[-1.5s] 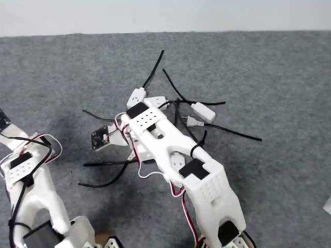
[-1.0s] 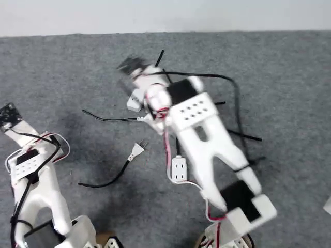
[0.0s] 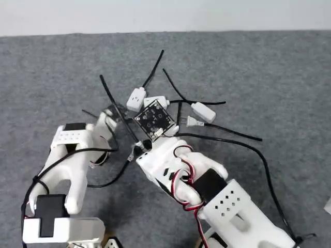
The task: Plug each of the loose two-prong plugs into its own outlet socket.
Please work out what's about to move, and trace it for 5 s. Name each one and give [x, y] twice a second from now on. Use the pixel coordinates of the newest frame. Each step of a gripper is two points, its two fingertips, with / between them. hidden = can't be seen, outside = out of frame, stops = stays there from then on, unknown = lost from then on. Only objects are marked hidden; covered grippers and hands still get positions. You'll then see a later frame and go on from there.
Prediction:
white two-prong plug with black cord: [142, 150] [151, 156] [160, 163] [168, 167] [173, 167] [176, 167] [178, 172] stops
left gripper: [98, 158]/[92, 156] [97, 162]/[91, 159] [96, 166]/[90, 163] stops
right gripper: [140, 156]/[147, 150] [149, 161]/[156, 157] [157, 166]/[165, 164] [164, 168]/[172, 169] [169, 168]/[177, 169] [171, 167]/[180, 168] [174, 172]/[182, 174] stops

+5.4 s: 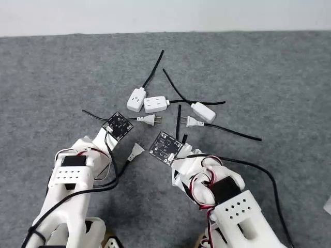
white two-prong plug with black cord: [179, 174] [179, 174] [179, 174] [178, 173] [178, 171] [181, 169] [178, 168] [189, 158] [271, 173] hidden hidden
white outlet socket with black cord: [179, 171] [179, 171] [179, 171] [179, 171] [178, 172] [178, 172] [176, 173] [186, 164] [267, 179] [309, 187] [315, 188]
white outlet socket with black cord: [203, 112] [203, 112] [203, 112] [203, 112] [203, 112] [203, 112] [203, 112] [203, 112] [212, 107] [216, 105] [216, 105]
right gripper: [175, 174]/[183, 175] [175, 174]/[183, 175] [175, 175]/[184, 175] [173, 175]/[182, 174] [174, 172]/[182, 172] [173, 172]/[187, 168] [169, 176]/[185, 171] [178, 167]/[194, 162] [259, 178]/[275, 179] [306, 185]/[321, 190] [303, 161]/[319, 167]

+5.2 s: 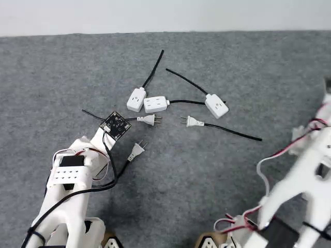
white outlet socket with black cord: [216, 105] [216, 105] [217, 106] [219, 109] [222, 112] [214, 134] [204, 162] [206, 167] [208, 169] [203, 172] [198, 173]
right gripper: [295, 144]/[312, 150] [230, 113]/[247, 110] [209, 111]/[226, 104] [212, 111]/[228, 106] [214, 111]/[230, 109] [206, 134]/[222, 131] [196, 163]/[211, 158] [198, 168]/[213, 163] [200, 170]/[215, 165] [195, 173]/[210, 168] [191, 174]/[206, 169]

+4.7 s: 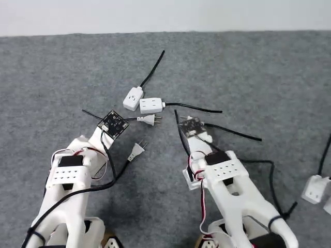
white outlet socket with black cord: [199, 173] [198, 173] [197, 173] [192, 175] [186, 177] stops
white two-prong plug with black cord: [137, 151] [137, 151] [137, 151] [137, 151] [137, 151] [137, 151] [137, 151] [136, 151] [136, 151] [143, 153] [150, 153]
left gripper: [93, 167]/[87, 163] [93, 167]/[87, 163] [93, 167]/[87, 163] [92, 167]/[87, 163] [92, 166]/[86, 163] [75, 160]/[69, 159] [54, 152]/[48, 154] [46, 149]/[39, 152] [46, 149]/[40, 152] [49, 148]/[42, 150] [52, 146]/[45, 149]
right gripper: [191, 175]/[206, 169] [191, 174]/[206, 169] [189, 174]/[206, 169] [185, 175]/[202, 169] [181, 175]/[199, 170] [164, 170]/[175, 161] [144, 163]/[145, 151] [137, 158]/[134, 147] [138, 155]/[134, 147] [143, 156]/[145, 149] [148, 156]/[155, 150]

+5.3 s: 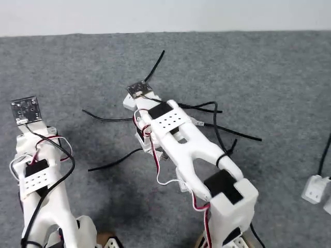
left gripper: [53, 146]/[46, 148] [50, 147]/[43, 149] [50, 147]/[43, 149] [50, 147]/[43, 149] [50, 147]/[43, 149] [50, 147]/[43, 149] [50, 147]/[43, 149] [50, 147]/[43, 149] [50, 147]/[43, 149] [61, 142]/[54, 145] [81, 138]/[74, 139]

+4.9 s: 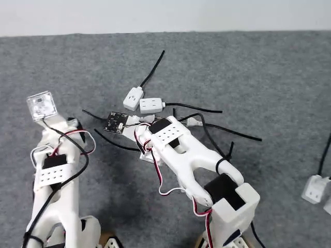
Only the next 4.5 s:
white two-prong plug with black cord: [153, 154] [153, 154] [153, 154] [153, 154] [154, 154] [154, 154] [154, 154] [154, 154] [153, 159] [149, 160]
left gripper: [76, 136]/[69, 138] [103, 143]/[96, 143] [83, 140]/[76, 141] [57, 139]/[51, 143] [51, 138]/[46, 143] stops
right gripper: [152, 158]/[156, 150] [152, 158]/[156, 150] [152, 158]/[156, 150] [152, 158]/[156, 150] [152, 158]/[156, 150] [153, 159]/[157, 150] [154, 159]/[156, 150] [154, 158]/[156, 150] [153, 163]/[156, 155] [147, 164]/[153, 157]

